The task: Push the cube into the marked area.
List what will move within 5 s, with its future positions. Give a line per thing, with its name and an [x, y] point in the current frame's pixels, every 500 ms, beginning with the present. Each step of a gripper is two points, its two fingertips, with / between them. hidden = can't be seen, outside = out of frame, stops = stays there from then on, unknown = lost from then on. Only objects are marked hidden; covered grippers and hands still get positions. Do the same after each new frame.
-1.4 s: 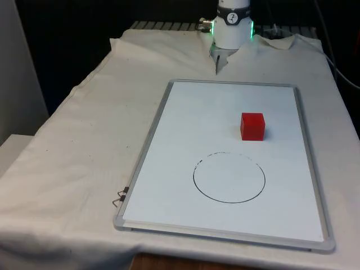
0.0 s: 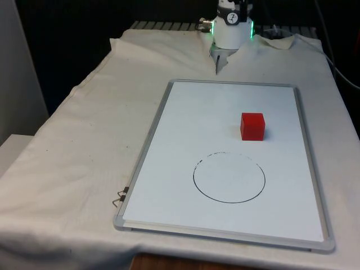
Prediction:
red cube: [253, 127] [253, 127] [253, 127] [253, 127] [253, 127] [253, 127] [253, 127] [252, 132] [248, 139] [244, 147] [242, 158]
black robot gripper: [242, 22]/[245, 22] [244, 43]/[247, 43] [244, 67]/[247, 67] [247, 85]/[251, 85] [250, 103]/[254, 103] [252, 113]/[256, 113] [254, 123]/[257, 123] [256, 130]/[259, 130] [252, 137]/[255, 137] [249, 144]/[252, 144] [248, 155]/[252, 155]

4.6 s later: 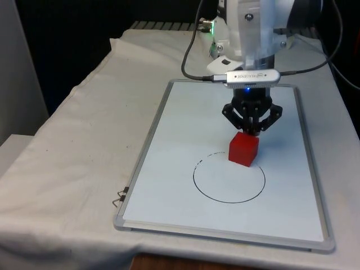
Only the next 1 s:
red cube: [244, 149] [241, 161] [238, 168]
black robot gripper: [249, 146]/[252, 146] [248, 157]/[252, 157] [247, 163]/[250, 163]

